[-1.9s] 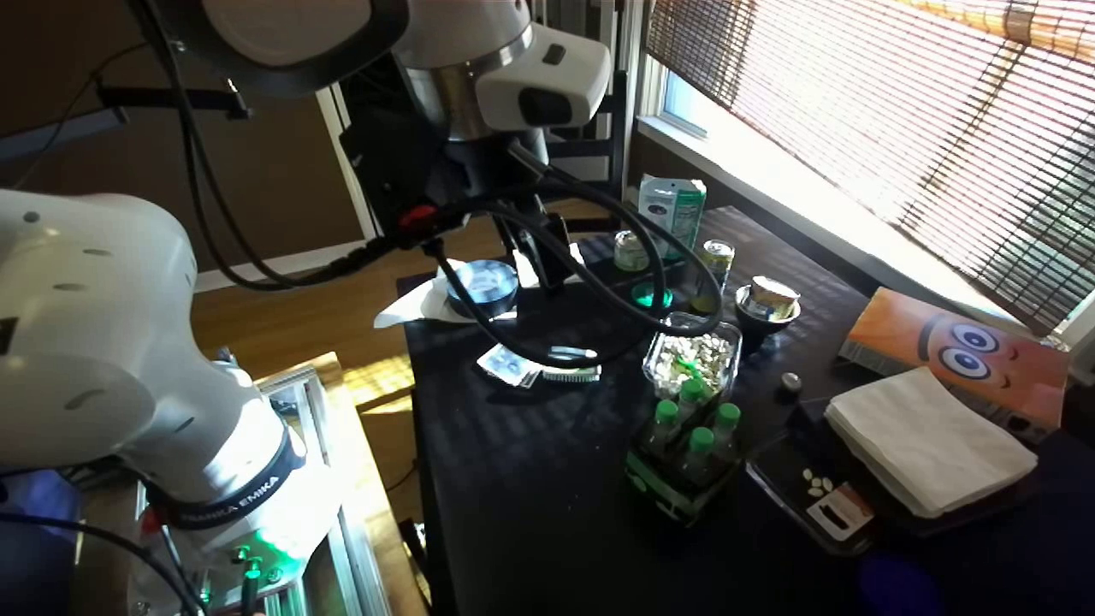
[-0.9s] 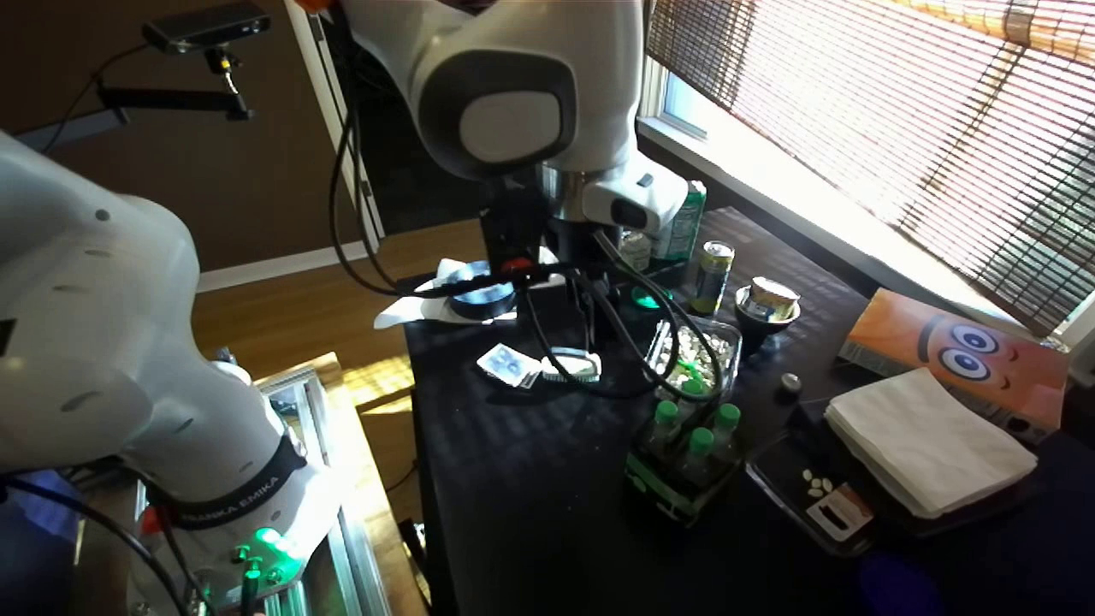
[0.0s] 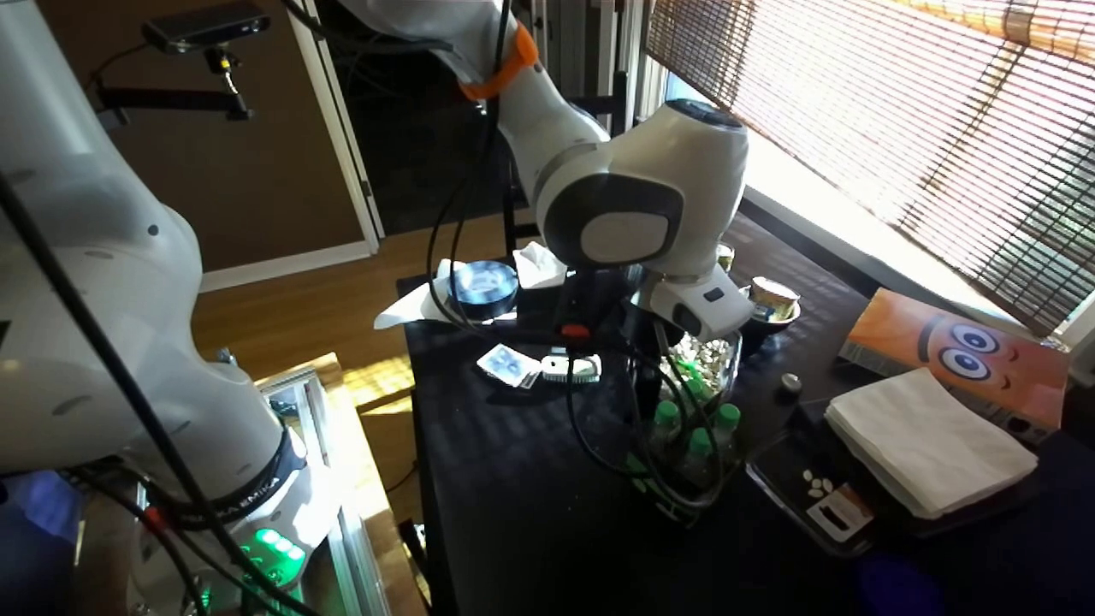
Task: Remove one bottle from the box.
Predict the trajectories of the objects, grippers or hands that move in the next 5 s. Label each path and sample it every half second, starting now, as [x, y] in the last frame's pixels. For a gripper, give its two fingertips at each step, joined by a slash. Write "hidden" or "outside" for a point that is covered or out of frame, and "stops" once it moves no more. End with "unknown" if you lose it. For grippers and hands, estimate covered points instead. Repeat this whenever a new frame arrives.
gripper: [634, 420]/[634, 370] [613, 453]/[642, 408] [594, 415]/[638, 376] [588, 399]/[638, 368] [613, 401]/[658, 371] [629, 417]/[669, 393] [644, 430]/[684, 391] [644, 434]/[684, 390] [644, 433]/[686, 390] [625, 434]/[665, 394] [643, 431]/[684, 391]

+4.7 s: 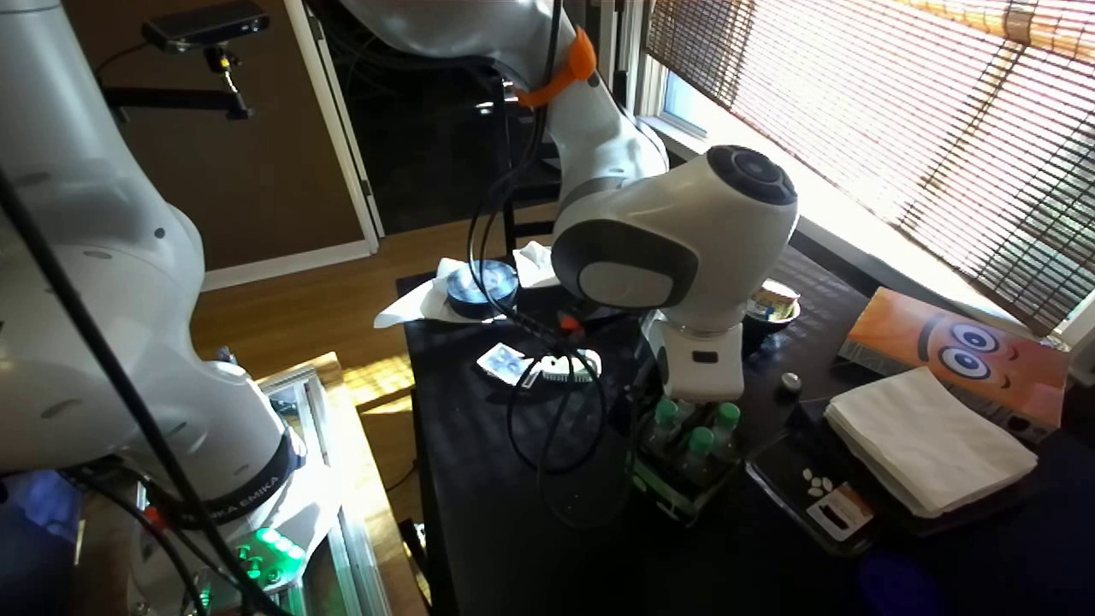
small bottle with green cap: [659, 445] [662, 447] [660, 447] [659, 447] [660, 446] [663, 439] [678, 411] [704, 331] [688, 298] [649, 293] [628, 264]
green cardboard bottle carrier box: [683, 464] [684, 465] [683, 465] [683, 465] [683, 465] [685, 462] [695, 455] [698, 445] stops
small bottle with green cap: [691, 472] [691, 472] [691, 472] [691, 472] [691, 472] [690, 471] [686, 462] [679, 438] stops
small bottle with green cap: [684, 424] [684, 424] [684, 424] [685, 424] [686, 424] [689, 424] [703, 419] [724, 419] stops
gripper: [625, 431]/[665, 390] [646, 438]/[686, 399] [656, 444]/[680, 423] [655, 437]/[675, 419] [646, 438]/[677, 412] [655, 433]/[668, 421] [669, 395]/[682, 383] [721, 317]/[732, 305] [690, 277]/[697, 265] [652, 270]/[656, 259] [639, 247]/[641, 236]

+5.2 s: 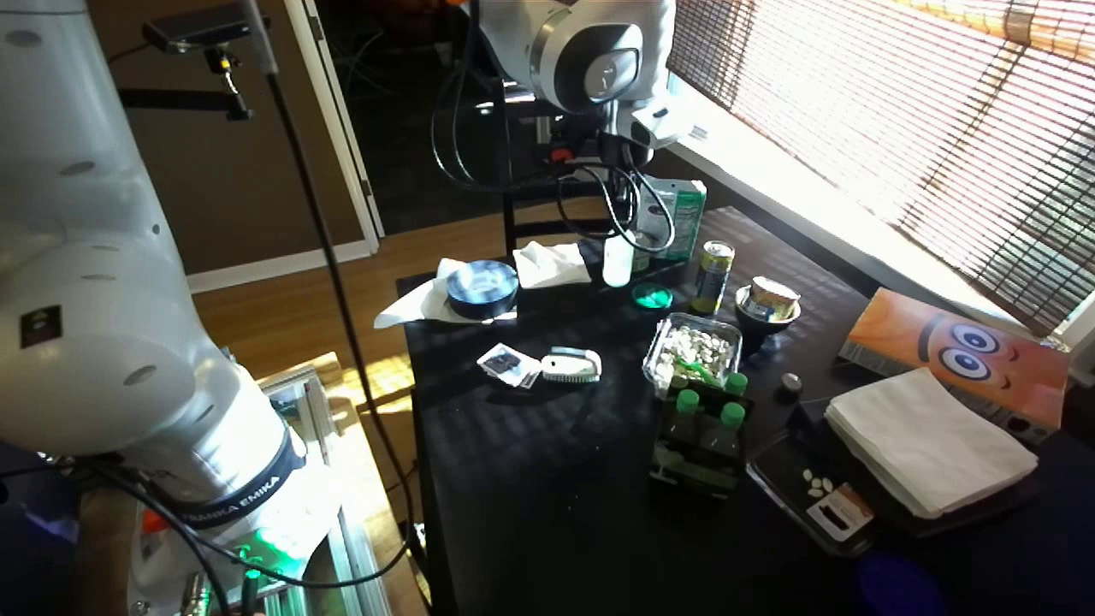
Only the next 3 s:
small bottle with green cap: [619, 252] [618, 264] [646, 277] [667, 284] [680, 287] stops
gripper: [621, 230]/[622, 219] [616, 243]/[615, 234] [655, 259]/[653, 250] [667, 266]/[664, 258] [689, 266]/[685, 258] stops

